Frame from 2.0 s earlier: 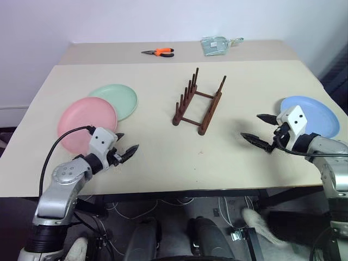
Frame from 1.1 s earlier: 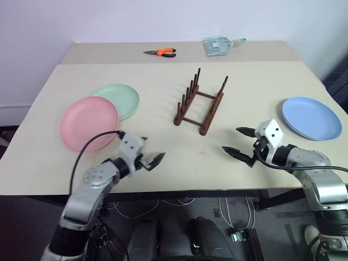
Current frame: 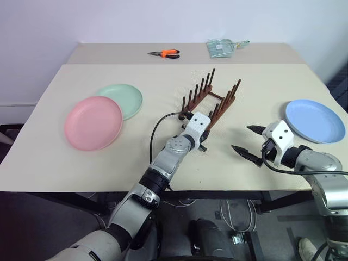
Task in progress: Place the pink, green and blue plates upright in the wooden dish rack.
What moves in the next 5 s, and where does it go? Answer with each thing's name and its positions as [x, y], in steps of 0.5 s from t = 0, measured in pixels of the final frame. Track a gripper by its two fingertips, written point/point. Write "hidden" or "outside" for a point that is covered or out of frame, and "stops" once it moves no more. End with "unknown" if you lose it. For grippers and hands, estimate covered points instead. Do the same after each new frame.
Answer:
wooden dish rack: [209, 105] [217, 122] [215, 120] [216, 120] [214, 107] stops
pink plate: [93, 123] [93, 123] [90, 125] [91, 124] [91, 125] [88, 125] [91, 124] [97, 111] [112, 84] [171, 64] [187, 55]
left gripper: [203, 129]/[209, 132] [191, 136]/[195, 145] [179, 134]/[183, 144] [191, 140]/[197, 147] [184, 123]/[189, 127] [134, 125]/[140, 133] [71, 131]/[75, 140] [84, 128]/[87, 135] [82, 96]/[85, 101] [133, 68]/[136, 73] [91, 25]/[78, 40]
right gripper: [246, 127]/[231, 145] [245, 144]/[232, 164] [244, 146]/[238, 156] [242, 142]/[239, 145] [237, 125]/[233, 128] [221, 123]/[214, 137] [206, 118]/[197, 141] [202, 113]/[193, 138] [202, 107]/[193, 133] [179, 85]/[178, 110] [189, 83]/[191, 92]

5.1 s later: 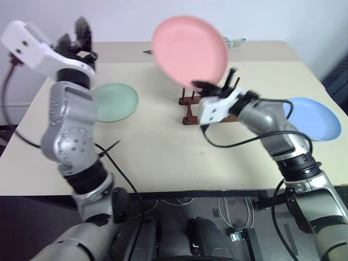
pink plate: [190, 53] [250, 38] [253, 57] [249, 67] [244, 80] [244, 83] [248, 84] [248, 84] [247, 84] [245, 83] [243, 82]
green plate: [112, 102] [111, 102] [109, 103] [109, 103] [109, 103] [111, 102] [121, 96] [149, 76] [174, 66] [204, 46] [231, 34]
left gripper: [82, 17]/[67, 34] [152, 121]/[165, 130] [163, 133]/[173, 145] [146, 120]/[162, 128] [125, 104]/[148, 107] [104, 107]/[110, 114] [114, 105]/[117, 110] [124, 88]/[126, 93] [145, 79]/[146, 84] [143, 103]/[150, 109] [146, 129]/[157, 138]
right gripper: [191, 82]/[194, 88] [249, 51]/[246, 53] [256, 59]/[253, 60] [270, 43]/[261, 46] [287, 24]/[270, 29] [235, 62]/[220, 81] [177, 122]/[172, 146] [186, 101]/[179, 126] [186, 91]/[189, 98] [208, 72]/[207, 75] [227, 56]/[224, 59]

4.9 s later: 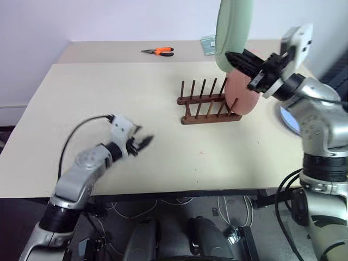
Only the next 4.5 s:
green plate: [234, 28] [220, 58] [217, 80] [221, 83] [216, 83] [213, 83] [217, 83] stops
blue plate: [310, 117] [308, 116] [308, 116] [312, 119] [307, 115] [310, 98] hidden [188, 48] [191, 74] [192, 86]
left gripper: [142, 127]/[153, 135] [164, 136]/[173, 149] [164, 138]/[175, 151] [167, 137]/[177, 151] [174, 136]/[183, 150] [170, 136]/[179, 151] [160, 134]/[169, 147] [154, 132]/[164, 145] stops
right gripper: [228, 51]/[225, 53] [221, 78]/[217, 79] [223, 83]/[216, 88] [268, 85]/[255, 99] [293, 108]/[286, 119] [293, 107]/[290, 113] [245, 0]/[242, 1] [188, 45]/[185, 46] [192, 65]/[189, 66] [202, 52]/[187, 58]

